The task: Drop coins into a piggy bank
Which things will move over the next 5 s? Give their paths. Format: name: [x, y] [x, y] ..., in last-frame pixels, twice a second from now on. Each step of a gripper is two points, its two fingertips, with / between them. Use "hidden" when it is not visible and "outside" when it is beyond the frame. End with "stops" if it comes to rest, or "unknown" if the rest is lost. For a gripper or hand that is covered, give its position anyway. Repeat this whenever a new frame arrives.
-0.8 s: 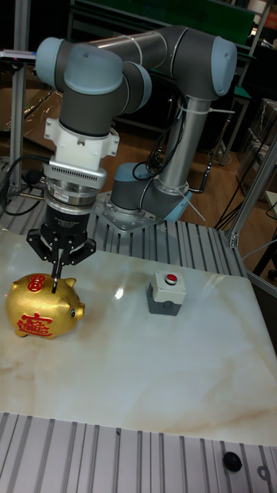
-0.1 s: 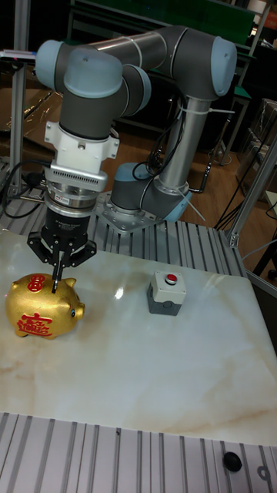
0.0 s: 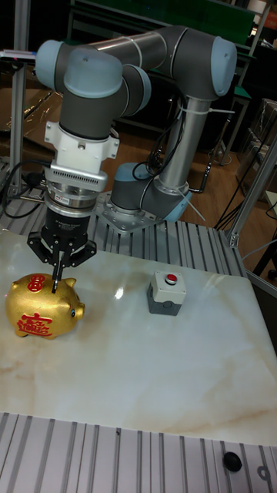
black two-finger gripper: [54, 280]/[59, 281] [53, 280]/[58, 281] [53, 280]/[58, 281] [52, 282]/[58, 283] [53, 283]/[59, 284] [53, 282]/[60, 283] [54, 282]/[62, 283] [61, 278]/[69, 278] [74, 270]/[80, 271] [87, 263]/[90, 264] [74, 256]/[78, 257]

